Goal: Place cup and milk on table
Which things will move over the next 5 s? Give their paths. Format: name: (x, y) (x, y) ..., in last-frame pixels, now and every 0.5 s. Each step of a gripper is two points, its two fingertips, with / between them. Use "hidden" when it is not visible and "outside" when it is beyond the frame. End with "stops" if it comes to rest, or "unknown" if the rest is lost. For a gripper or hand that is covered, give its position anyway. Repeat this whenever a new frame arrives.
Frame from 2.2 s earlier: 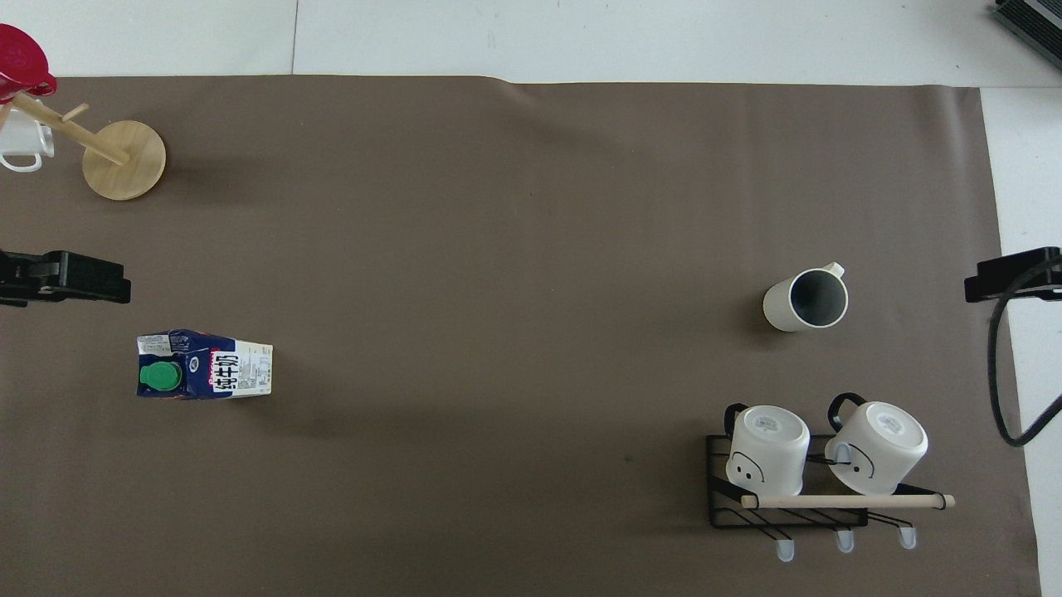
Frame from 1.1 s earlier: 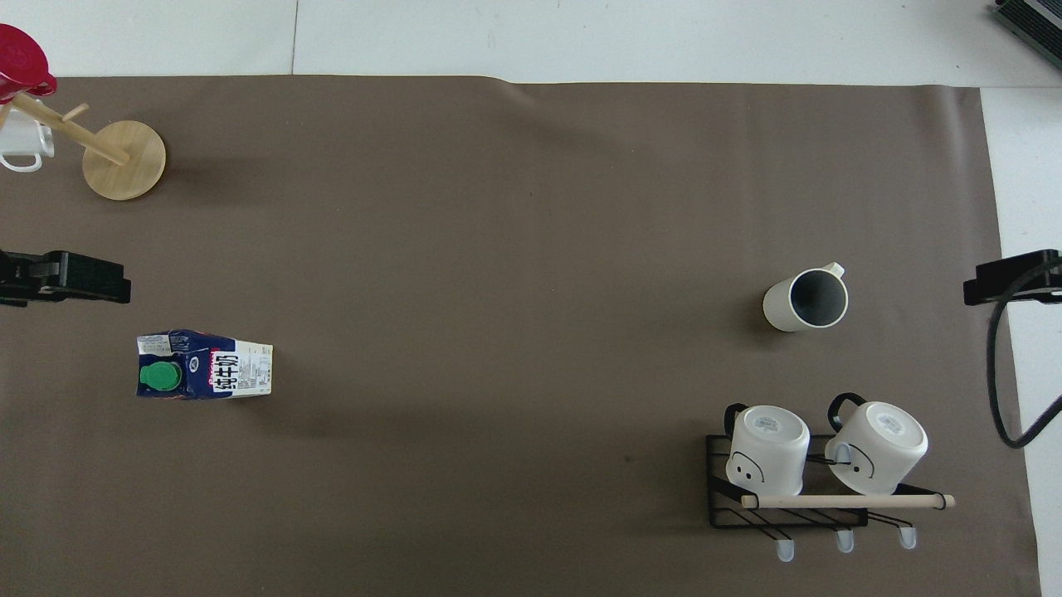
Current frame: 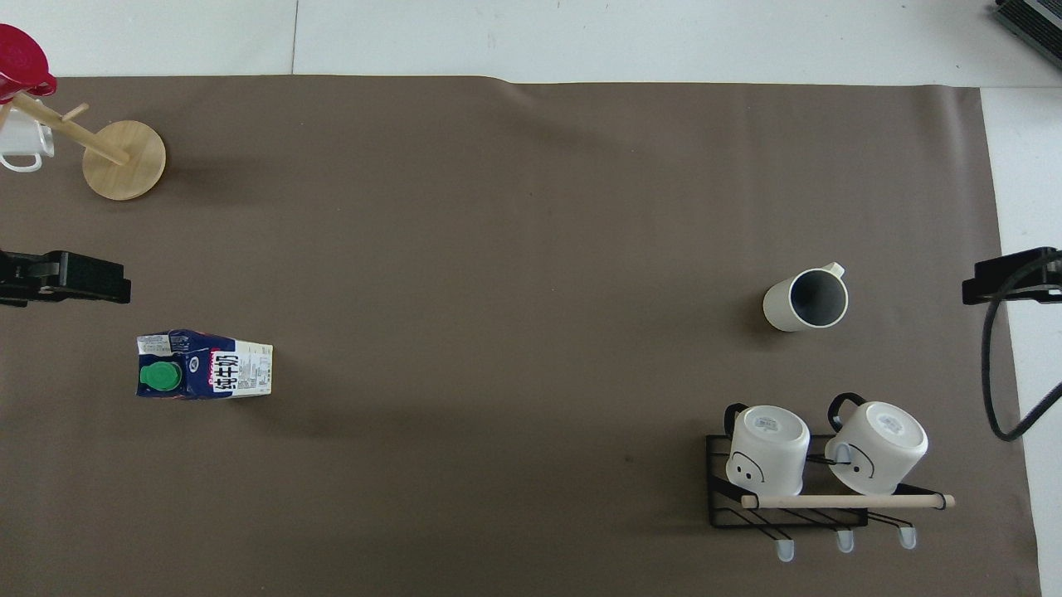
white cup with dark interior: (806, 298) (806, 298) (806, 298) (806, 298) (806, 298) (806, 298) (806, 298) (807, 298) (807, 293) (788, 282) (732, 291)
robot's right gripper: outside/(972, 290) outside/(970, 291) (1055, 298)/(957, 290) (977, 280)/(889, 274) (860, 274)/(790, 267) (831, 296)/(768, 288) (827, 301)/(767, 293) (805, 298)/(776, 294) (789, 289)/(787, 289) (772, 272)/(769, 271) (715, 274)/(713, 273)

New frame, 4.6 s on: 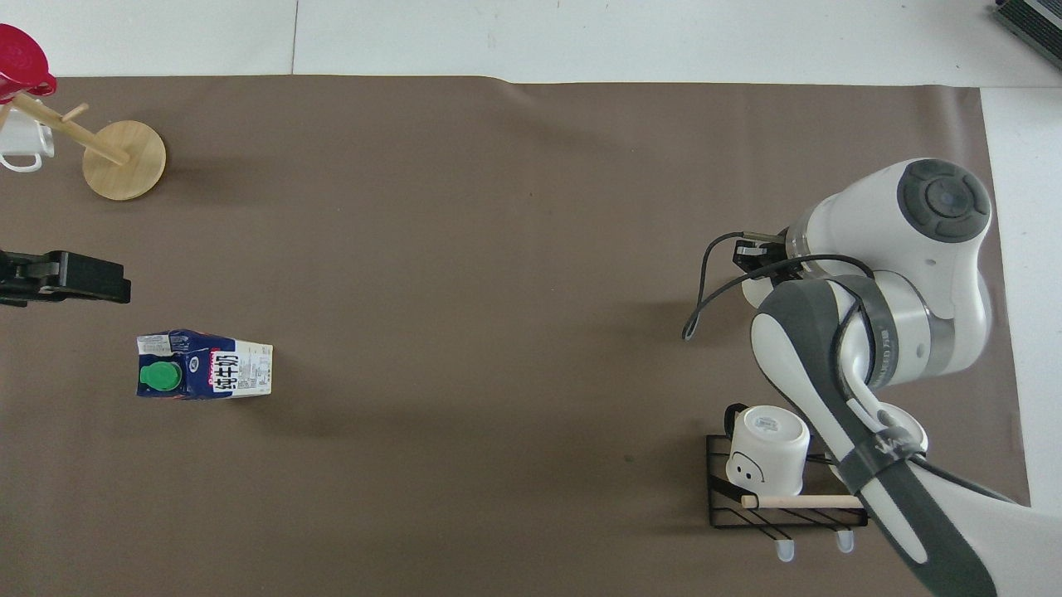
white cup with dark interior: (778, 280) (721, 294) (660, 308) (616, 318) hidden hidden hidden hidden (576, 332) stops
robot's left gripper: (119, 291)/(21, 295) (119, 291)/(21, 295) (119, 291)/(21, 295) (119, 291)/(21, 295) (115, 290)/(18, 295) (112, 290)/(14, 296) (112, 290)/(14, 296) (124, 299)/(28, 303) (155, 333)/(67, 332) (187, 353)/(107, 350) (207, 358)/(132, 354)
robot's right gripper: (763, 271)/(760, 271) (702, 278)/(699, 277) (635, 299)/(633, 299) (573, 318)/(571, 318) (560, 322)/(557, 321) (555, 328)/(553, 328) (565, 330)/(546, 327) (594, 318)/(533, 305) (652, 305)/(582, 290) (720, 299)/(647, 289) (844, 297)/(768, 291)

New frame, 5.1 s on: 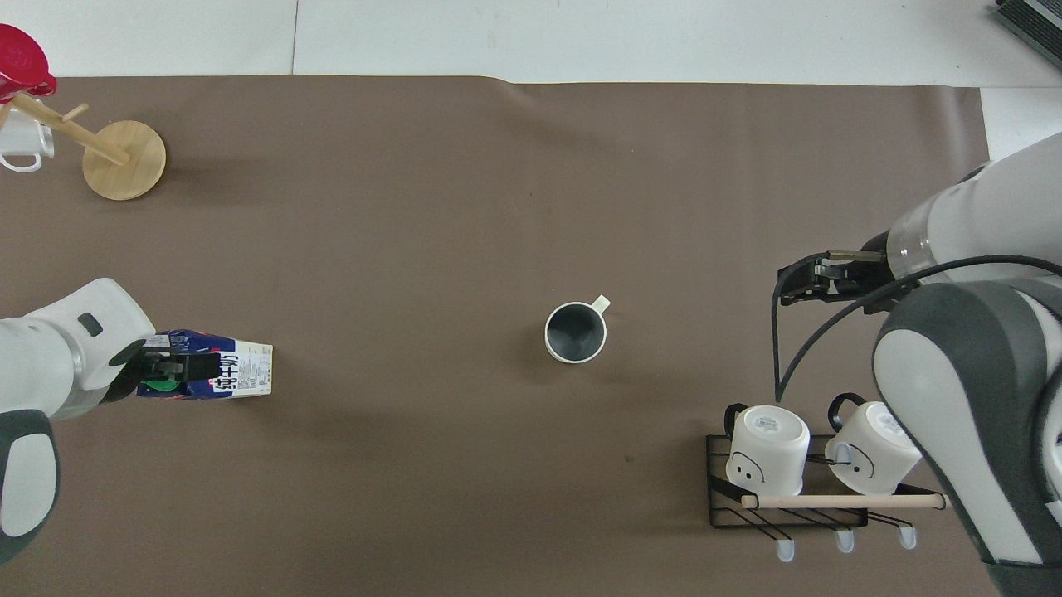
blue milk carton: (204, 365) (204, 365) (204, 365) (202, 356) (260, 337) (372, 322) (445, 320) (462, 316) stops
robot's left gripper: (209, 358)/(135, 354) (204, 359)/(150, 355) (199, 358)/(155, 355) (186, 347)/(152, 345) (263, 335)/(229, 337) (377, 313)/(345, 317) (453, 307)/(423, 312) (463, 302)/(430, 307) (467, 305)/(430, 309) (484, 305)/(414, 310) (466, 293)/(389, 301)
robot's right gripper: (860, 301)/(783, 294) (921, 307)/(846, 301) (968, 288)/(889, 280) (1033, 267)/(943, 260) outside/(971, 272) outside/(985, 304) outside/(987, 306) outside/(986, 314) outside/(986, 318) outside/(986, 318) outside/(979, 332)

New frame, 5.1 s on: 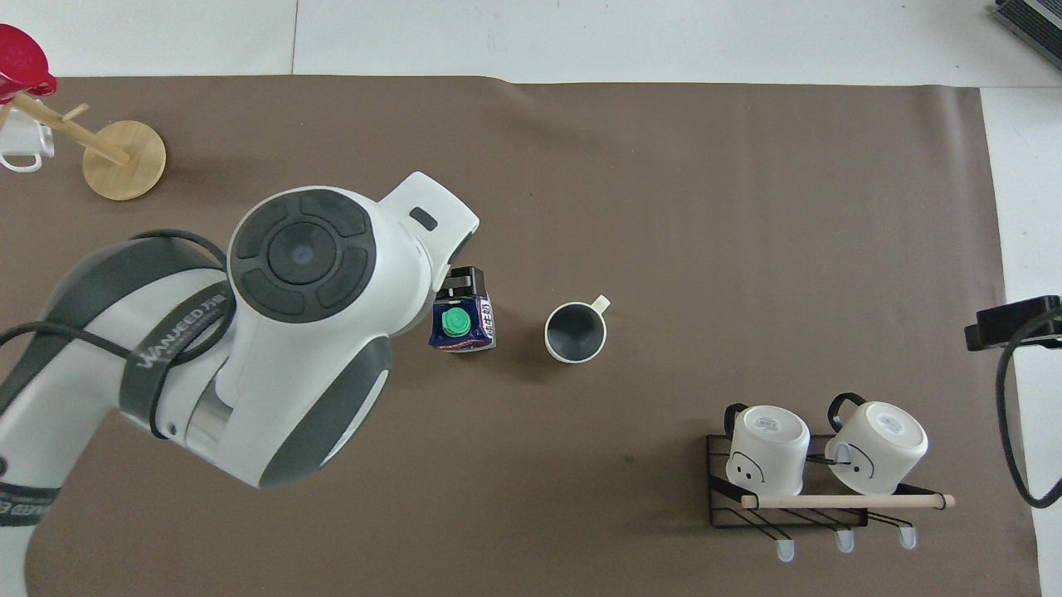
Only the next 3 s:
robot's left gripper: (452, 288)/(373, 297) (310, 288)/(219, 290) (157, 294)/(57, 294) (129, 298)/(31, 296) stops

